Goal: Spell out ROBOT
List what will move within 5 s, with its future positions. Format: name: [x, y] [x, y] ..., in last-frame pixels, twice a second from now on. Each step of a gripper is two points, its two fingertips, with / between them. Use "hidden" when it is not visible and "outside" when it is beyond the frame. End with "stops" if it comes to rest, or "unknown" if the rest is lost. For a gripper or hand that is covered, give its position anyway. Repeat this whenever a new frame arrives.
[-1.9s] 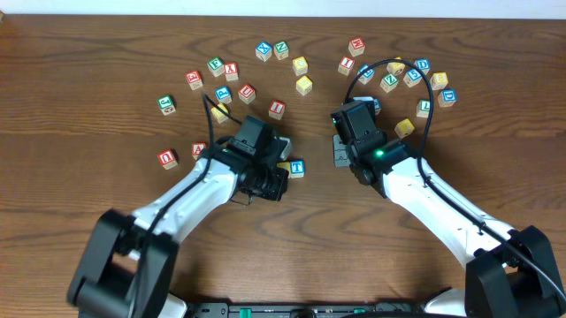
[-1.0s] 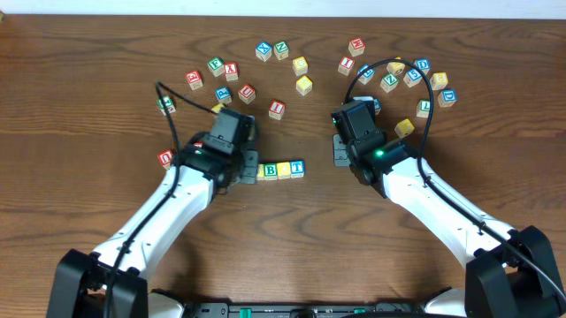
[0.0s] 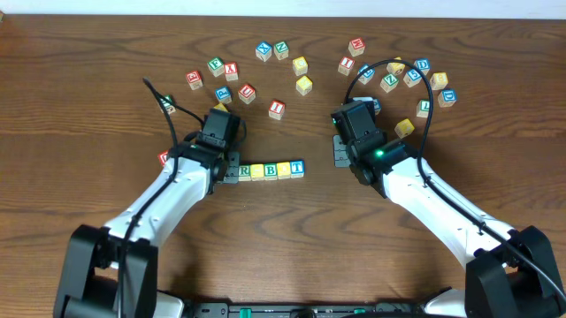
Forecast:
robot's left gripper: [216, 166]/[218, 166] [222, 167]/[223, 167] [223, 169]/[224, 169] [227, 171]/[228, 171] [228, 175]/[229, 175] [232, 175]/[234, 175] [235, 175]/[236, 175] [232, 174]/[234, 175] [213, 164]/[240, 167] [201, 147]/[231, 150] [183, 116]/[233, 119]
robot's right gripper: [354, 141]/[354, 141] [355, 141]/[355, 141] [355, 141]/[355, 141] [355, 141]/[355, 141] [355, 141]/[355, 141] [355, 141]/[355, 141] [355, 141]/[355, 141] [354, 141]/[354, 141] [354, 139]/[354, 139] [354, 139]/[354, 139] [343, 133]/[368, 130]

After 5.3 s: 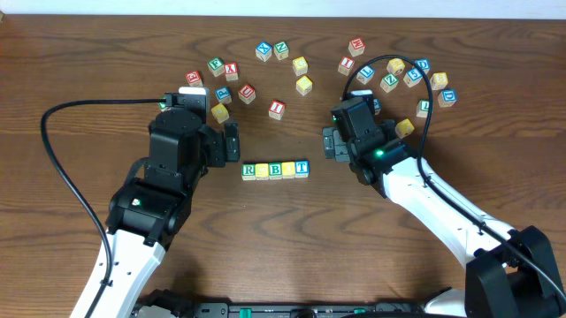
robot's left gripper: [181, 117]/[231, 120] [181, 120]/[231, 123] [181, 120]/[231, 123] [179, 126]/[229, 129] [128, 142]/[182, 135] [105, 158]/[159, 148] [108, 173]/[160, 164] [118, 177]/[168, 166] [138, 185]/[184, 177] [143, 184]/[188, 177] [143, 184]/[189, 178]

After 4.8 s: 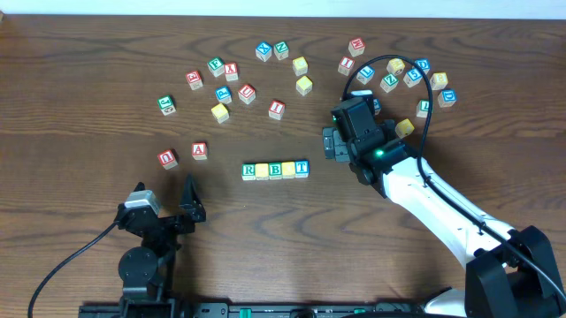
robot's right gripper: [334, 133]/[377, 129] [334, 133]/[377, 129] [334, 133]/[377, 129] [334, 133]/[377, 129] [335, 130]/[379, 126] [386, 107]/[439, 106] [403, 157]/[455, 153] [413, 171]/[464, 170] [418, 179]/[468, 180] stops

